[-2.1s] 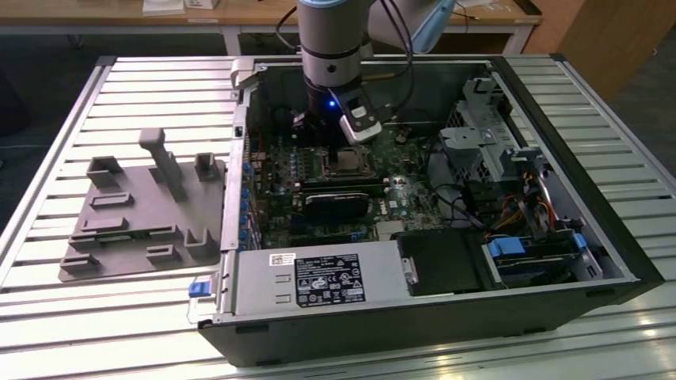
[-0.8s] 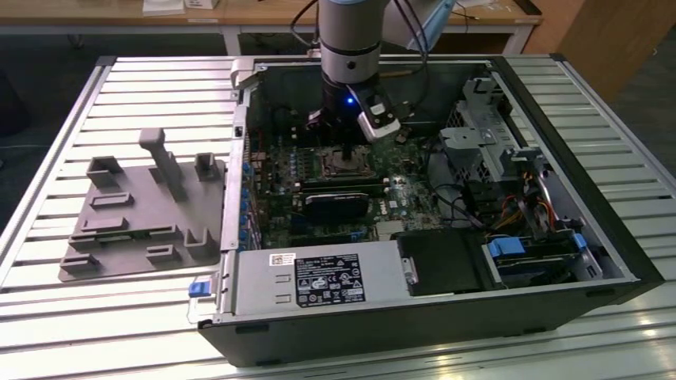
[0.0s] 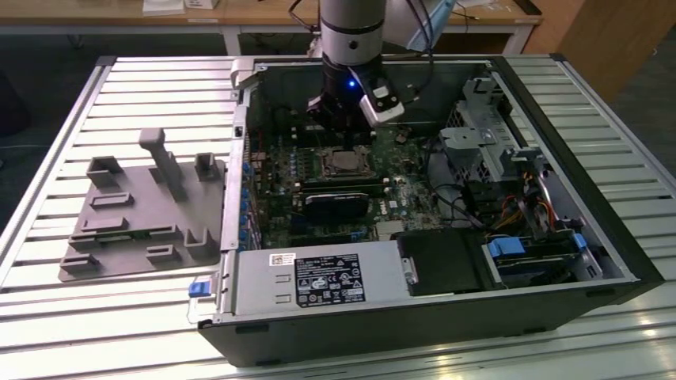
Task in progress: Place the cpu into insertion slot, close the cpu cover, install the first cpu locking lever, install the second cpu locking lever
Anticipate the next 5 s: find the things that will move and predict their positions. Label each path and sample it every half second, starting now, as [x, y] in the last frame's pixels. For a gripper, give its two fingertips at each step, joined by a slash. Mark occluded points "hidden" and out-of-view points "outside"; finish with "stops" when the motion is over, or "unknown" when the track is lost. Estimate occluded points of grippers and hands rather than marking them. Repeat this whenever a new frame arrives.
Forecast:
gripper: [348, 151]/[348, 151] [348, 147]/[348, 147] [348, 147]/[348, 147] [349, 147]/[348, 147] [347, 147]/[347, 147] [341, 147]/[341, 147] [333, 147]/[333, 147] [325, 148]/[324, 148] [316, 148]/[316, 148] stops

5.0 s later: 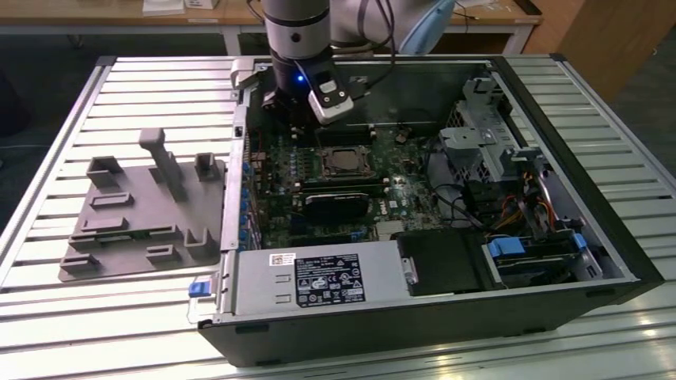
hooked metal cpu locking lever: [315, 136] [315, 136] [315, 136] [315, 136] [319, 137] [326, 138] [332, 138] [339, 139] stops
gripper: [312, 147]/[312, 147] [309, 142]/[309, 142] [308, 137]/[307, 137] [307, 133]/[306, 133] [308, 133]/[307, 133] [312, 133]/[312, 133] [319, 133]/[319, 133] [324, 133]/[324, 133] stops

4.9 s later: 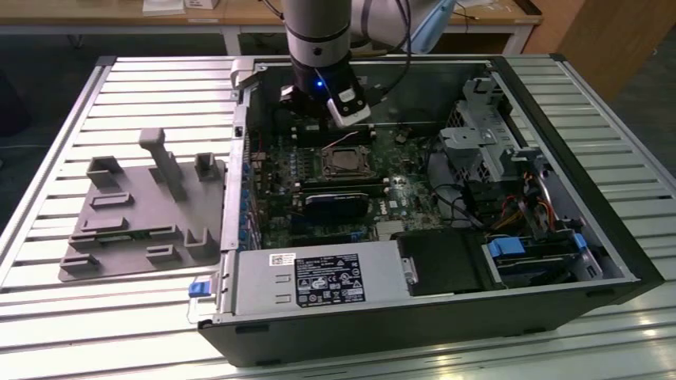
gripper: [325, 134]/[325, 134] [329, 134]/[329, 134] [333, 134]/[333, 134] [337, 135]/[336, 135] [340, 135]/[339, 135] [341, 137]/[341, 137] stops

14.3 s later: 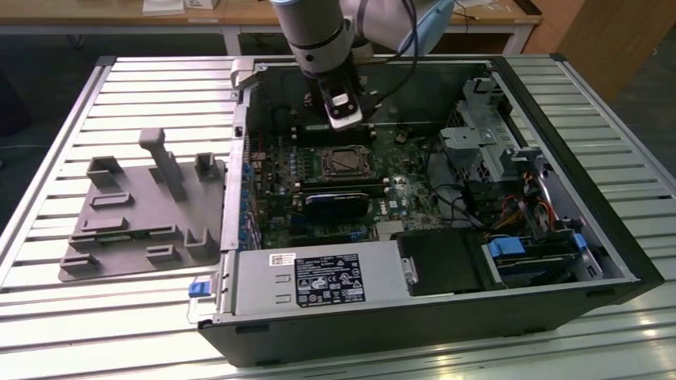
gripper: [351, 137]/[350, 137] [351, 135]/[351, 135] [351, 135]/[351, 135] [350, 136]/[350, 136] [348, 140]/[347, 140] [345, 143]/[345, 143] [343, 147]/[343, 147] [342, 150]/[342, 150] stops

